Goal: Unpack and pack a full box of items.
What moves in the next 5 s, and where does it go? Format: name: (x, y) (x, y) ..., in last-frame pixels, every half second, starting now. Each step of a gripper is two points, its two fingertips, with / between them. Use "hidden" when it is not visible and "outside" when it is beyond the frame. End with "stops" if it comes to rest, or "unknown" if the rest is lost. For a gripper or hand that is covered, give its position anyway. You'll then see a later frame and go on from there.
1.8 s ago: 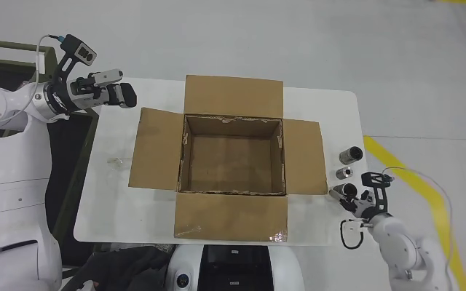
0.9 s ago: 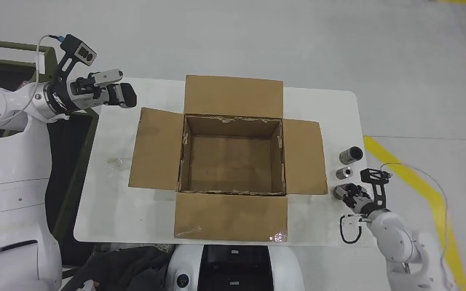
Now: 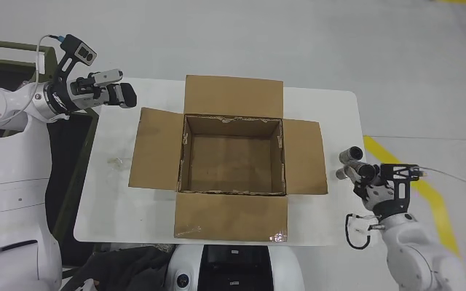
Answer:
large metal cylinder: (360, 171) (334, 156) (297, 146) (253, 138) (226, 140) (219, 146) (216, 151) (214, 155) stops
robot's right gripper: (348, 168)/(367, 168) (322, 156)/(341, 152) (284, 149)/(302, 139) (235, 143)/(249, 131) (214, 146)/(226, 135) (209, 151)/(220, 140) (206, 159)/(217, 148) (201, 164)/(219, 145) (201, 163)/(226, 137) (221, 158)/(250, 130) (251, 151)/(283, 126)

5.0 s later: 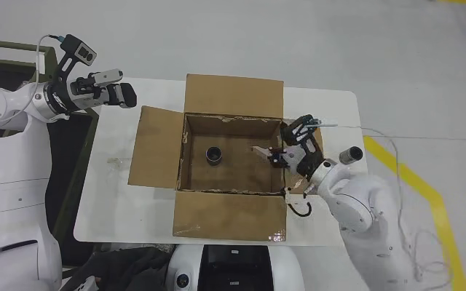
small silver cylinder: hidden hidden (344, 173) (344, 173) (344, 173) (344, 173) (344, 173) (347, 173) (348, 167) (347, 159) (321, 144)
robot's right gripper: (251, 151)/(283, 126) (298, 145)/(333, 132) (327, 152)/(360, 149) (339, 163)/(371, 164) (337, 166)/(365, 169) (331, 168)/(357, 172) (334, 168)/(349, 171) (342, 169)/(350, 171) (347, 164)/(356, 166) (342, 157)/(353, 156) (312, 142)/(324, 138)

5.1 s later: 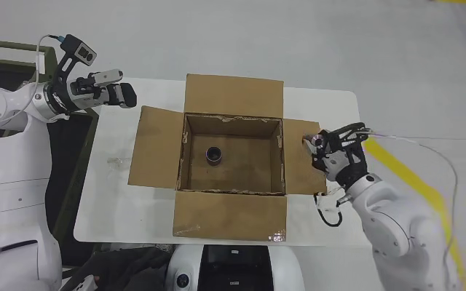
small silver cylinder: (315, 141) (274, 136) (252, 141) (238, 147) (235, 152) (232, 156) stops
robot's right gripper: (304, 140)/(315, 136) (264, 138)/(274, 132) (241, 142)/(250, 135) (229, 150)/(237, 144) (227, 154)/(235, 148) (224, 158)/(232, 152) (221, 162)/(236, 150) (222, 158)/(238, 144) (242, 149)/(260, 136) (287, 140)/(308, 132) (321, 136)/(342, 134)

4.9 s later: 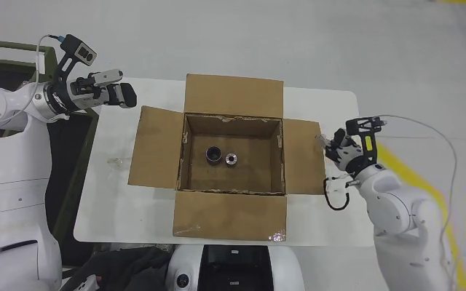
large metal cylinder: hidden (351, 156) (351, 156) (351, 156) (351, 156) (350, 156) (349, 155) (349, 154) (353, 145) (346, 134) (315, 137)
robot's right gripper: (315, 137)/(336, 134) (338, 135)/(358, 136) (348, 142)/(370, 145) (347, 145)/(368, 150) (343, 149)/(367, 155) (338, 149)/(362, 155) (340, 150)/(356, 153) (343, 149)/(357, 151) (345, 141)/(361, 143) (336, 131)/(354, 130) (308, 128)/(326, 123)

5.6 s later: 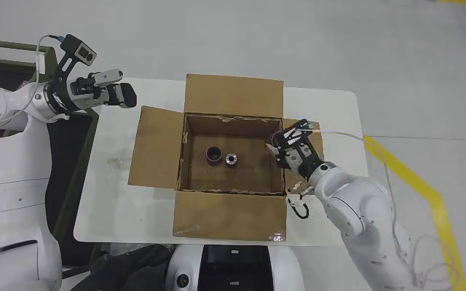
large metal cylinder: (278, 140) (262, 142) (253, 145) (250, 148) (249, 151) (249, 154) stops
robot's right gripper: (267, 144)/(282, 134) (250, 151)/(263, 140) (241, 150)/(254, 140) (240, 152)/(252, 144) (241, 155)/(253, 147) (235, 159)/(258, 146) (226, 164)/(254, 143) (224, 179)/(254, 147) (248, 175)/(269, 146) (276, 166)/(290, 145) (275, 166)/(290, 145)

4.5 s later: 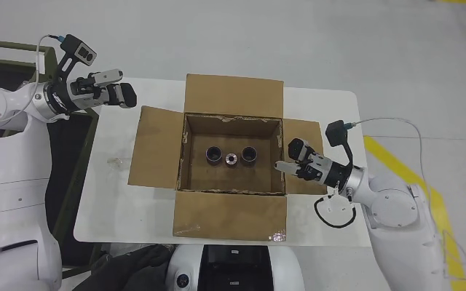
cardboard box: (231, 155) (231, 155) (231, 155) (231, 155) (231, 155) (232, 155) (227, 155) (221, 155) (217, 155) stops
robot's right gripper: (276, 166)/(290, 145) (275, 166)/(290, 145) (311, 142)/(313, 141) (338, 133)/(331, 144) (322, 141)/(319, 153) (329, 143)/(320, 149) (323, 151)/(311, 148) (274, 166)/(274, 157) (242, 175)/(255, 165) (236, 176)/(252, 166) (281, 148)/(285, 146)

